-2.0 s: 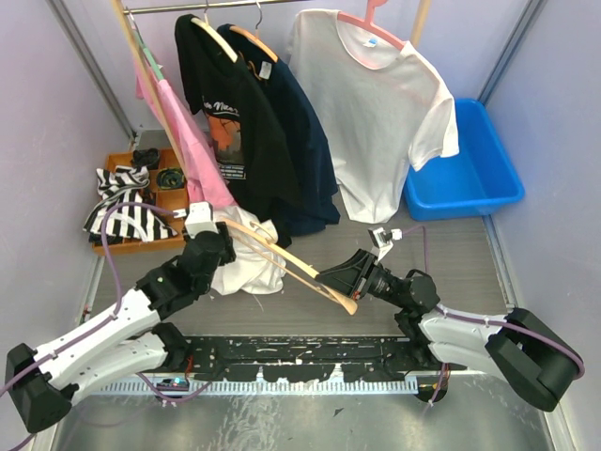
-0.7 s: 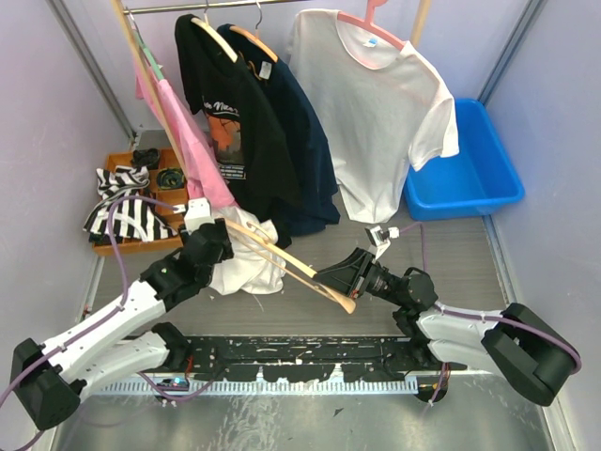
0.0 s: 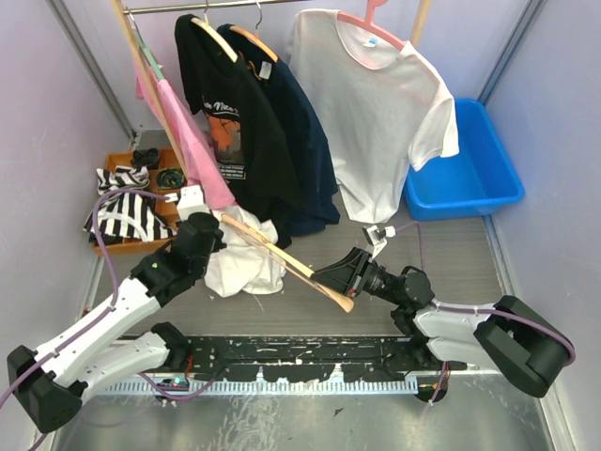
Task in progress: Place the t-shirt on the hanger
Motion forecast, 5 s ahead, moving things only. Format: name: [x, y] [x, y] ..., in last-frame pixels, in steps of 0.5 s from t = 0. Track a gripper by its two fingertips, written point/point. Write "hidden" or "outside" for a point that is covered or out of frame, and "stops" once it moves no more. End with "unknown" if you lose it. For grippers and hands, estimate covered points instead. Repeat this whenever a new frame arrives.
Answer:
wooden hanger: [284, 260] [274, 257] [262, 256] [255, 263] [251, 268] [250, 268] [250, 269] [248, 269] [246, 268] stops
robot's left gripper: [214, 226]/[214, 226] [219, 227]/[219, 227] [236, 239]/[236, 239] [227, 250]/[238, 249] [202, 255]/[217, 254] [196, 258]/[212, 256] [196, 251]/[196, 251] [202, 240]/[202, 240] [213, 243]/[218, 243] [210, 244]/[220, 243] [210, 240]/[222, 239]
robot's right gripper: [311, 274]/[310, 273] [298, 264]/[297, 263] [272, 258]/[272, 258] [261, 273]/[261, 273] [260, 275]/[260, 275] [259, 275]/[260, 275] [259, 278]/[259, 277] [259, 278]/[259, 278] [257, 279]/[258, 279] [254, 278]/[254, 278] [251, 277]/[251, 277]

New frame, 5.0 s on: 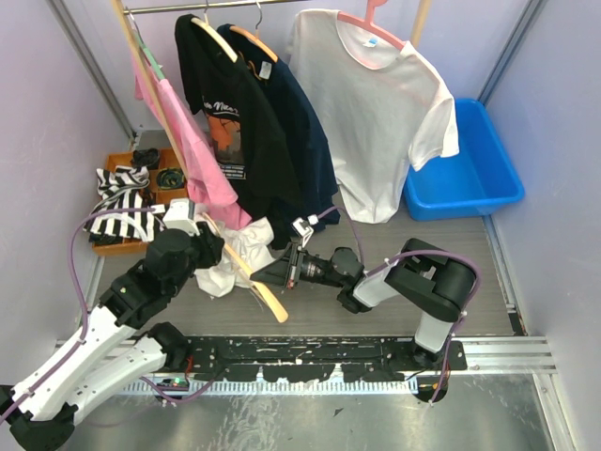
wooden hanger: [243, 266] [242, 266] [241, 269] [239, 274] [234, 280] [231, 287] [229, 291] [226, 292] stops
robot's left gripper: [210, 239]/[222, 239] [209, 237]/[220, 236] [217, 233]/[229, 233] [216, 237]/[231, 236] [209, 250]/[231, 246] [206, 258]/[234, 253] [214, 256]/[241, 253] [199, 254]/[227, 251] [196, 267]/[221, 265] [202, 268]/[229, 265] [201, 260]/[227, 256]
robot's right gripper: [251, 277]/[251, 277] [248, 278]/[248, 278] [246, 280]/[246, 280] [243, 284]/[243, 284] [235, 296]/[235, 296] [230, 305]/[231, 304] [230, 312]/[230, 312] stops

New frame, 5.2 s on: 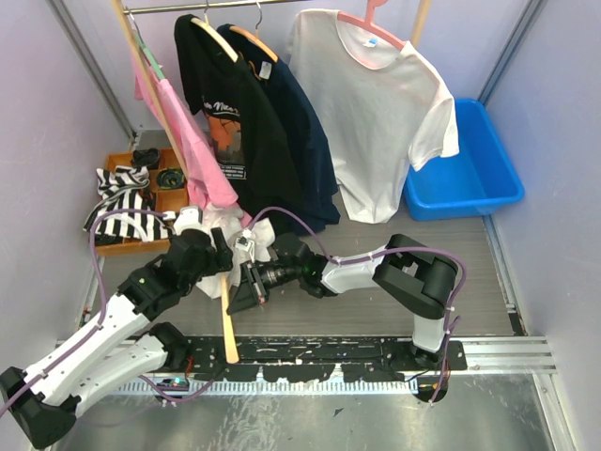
wooden hanger: [224, 292] [224, 289] [216, 292] [208, 290] [204, 289] [201, 286] [199, 283] [200, 273] [197, 257] [191, 253] [188, 251]
small white t-shirt: [232, 251] [234, 250] [234, 251] [233, 253] [232, 253] [231, 252] [229, 250] [225, 241] [218, 223] [213, 216] [209, 218]
pink t-shirt: [193, 150] [193, 150] [193, 150] [193, 150] [192, 149] [192, 147] [192, 146] [191, 142] [190, 135] [190, 130] [190, 130]
robot's left gripper: [205, 255]/[230, 251] [218, 250]/[218, 250] [211, 249]/[211, 249] [202, 245]/[202, 245] [198, 242]/[198, 242] [196, 239]/[196, 239] [193, 239]/[193, 239] [195, 224]/[195, 224] [187, 206]/[187, 206] [177, 200]/[177, 200] [171, 198]/[171, 198]
robot's right gripper: [228, 313]/[229, 312] [229, 310]/[229, 309] [234, 313]/[237, 310] [256, 262]/[264, 259] [233, 239]/[244, 235] [225, 234]/[240, 229] [235, 220]/[236, 219] [236, 240]/[237, 240] [231, 264]/[232, 264] [224, 297]/[225, 296] [227, 307]/[227, 307]

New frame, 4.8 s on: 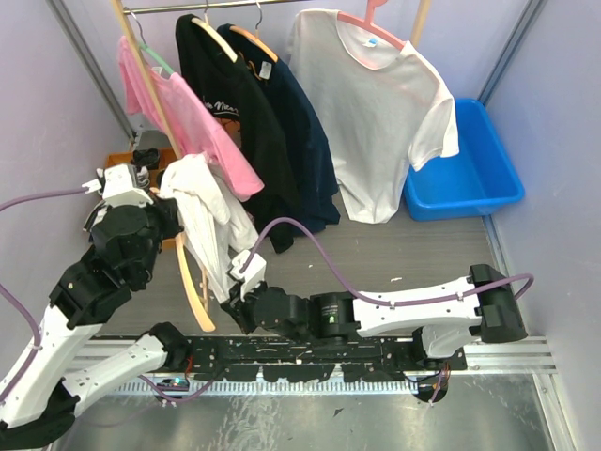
wooden hanger: [188, 252] [190, 250] [194, 247] [197, 243] [200, 240] [204, 238] [203, 238] [205, 237] [203, 239] [204, 238] [211, 236]
small white t-shirt: [209, 218] [209, 217] [211, 220] [212, 221] [214, 223] [217, 224] [217, 231] [219, 229] [216, 227] [217, 228] [226, 231]
robot's left gripper: [170, 198]/[170, 198] [172, 195]/[172, 195] [175, 193]/[175, 193] [178, 182]/[178, 182] [174, 172]/[174, 172] [168, 161]/[168, 161] [162, 159]/[162, 159] [163, 157]/[163, 157] [165, 158]/[165, 158] [166, 160]/[166, 160] [177, 161]/[177, 161]
robot's right gripper: [224, 306]/[225, 305] [223, 308]/[224, 307] [219, 316]/[220, 316] [223, 315]/[223, 314] [228, 315]/[229, 315] [239, 328]/[239, 327] [247, 333]/[248, 332] [250, 314]/[251, 314] [224, 317]/[225, 317] [226, 304]/[227, 303] [229, 275]/[230, 275]

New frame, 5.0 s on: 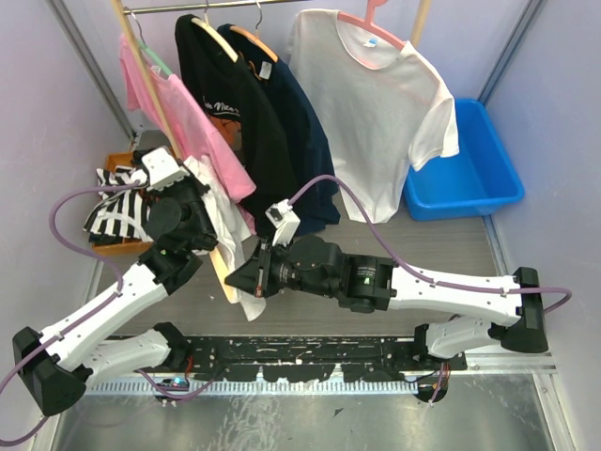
wooden hanger: [210, 236] [211, 236] [209, 237] [215, 235] [213, 233] [214, 229] [216, 228] [221, 224] stops
small white t-shirt: [225, 231] [228, 230] [227, 229] [226, 222] [224, 220] [223, 219] [225, 219] [230, 221] stops
robot's left gripper: [177, 161]/[177, 161] [186, 165]/[186, 165] [174, 162]/[174, 162] [178, 155]/[178, 155] [172, 153]/[172, 153] [170, 145]/[170, 145] [168, 143]/[168, 143] [175, 139]/[175, 139] [178, 138]/[178, 138] [182, 136]/[182, 136] [190, 130]/[190, 130]
robot's right gripper: [229, 276]/[229, 276] [225, 231]/[226, 232] [249, 264]/[250, 264] [248, 299]/[248, 298] [244, 301]/[244, 301] [236, 300]/[237, 300] [245, 293]/[245, 294] [247, 284]/[247, 285] [234, 273]/[235, 274] [233, 281]/[234, 282] [229, 283]/[229, 283]

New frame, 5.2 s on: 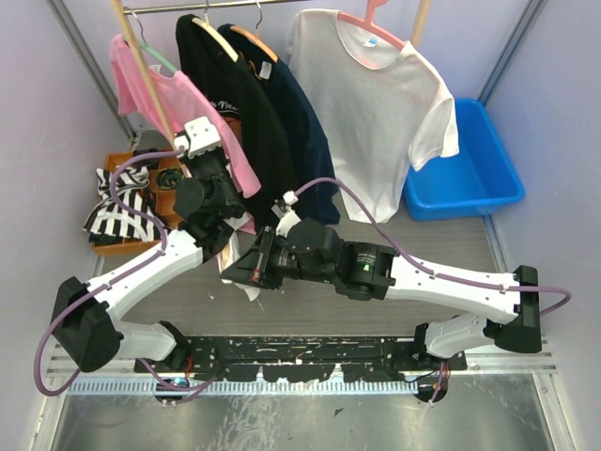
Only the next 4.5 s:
wooden hanger: [224, 221] [220, 223] [217, 226] [214, 228] [212, 229] [211, 230] [207, 231] [205, 233] [216, 241] [239, 257]
small white t-shirt: [231, 221] [228, 224] [227, 228] [225, 234] [222, 236] [220, 237] [215, 239] [213, 240] [222, 244] [239, 252]
robot's left gripper: [190, 130]/[190, 130] [190, 135]/[190, 135] [205, 148]/[205, 148] [210, 151]/[210, 151] [213, 153]/[213, 153] [213, 154]/[213, 154] [212, 156]/[212, 156] [209, 156]/[209, 156] [200, 157]/[211, 155] [184, 155]/[203, 151]
robot's right gripper: [223, 278]/[224, 278] [231, 253]/[232, 254] [238, 220]/[238, 220] [242, 210]/[252, 212] [242, 233]/[254, 233] [207, 255]/[220, 254] [192, 250]/[204, 250] [186, 254]/[190, 254] [199, 268]/[203, 268] [235, 291]/[237, 291]

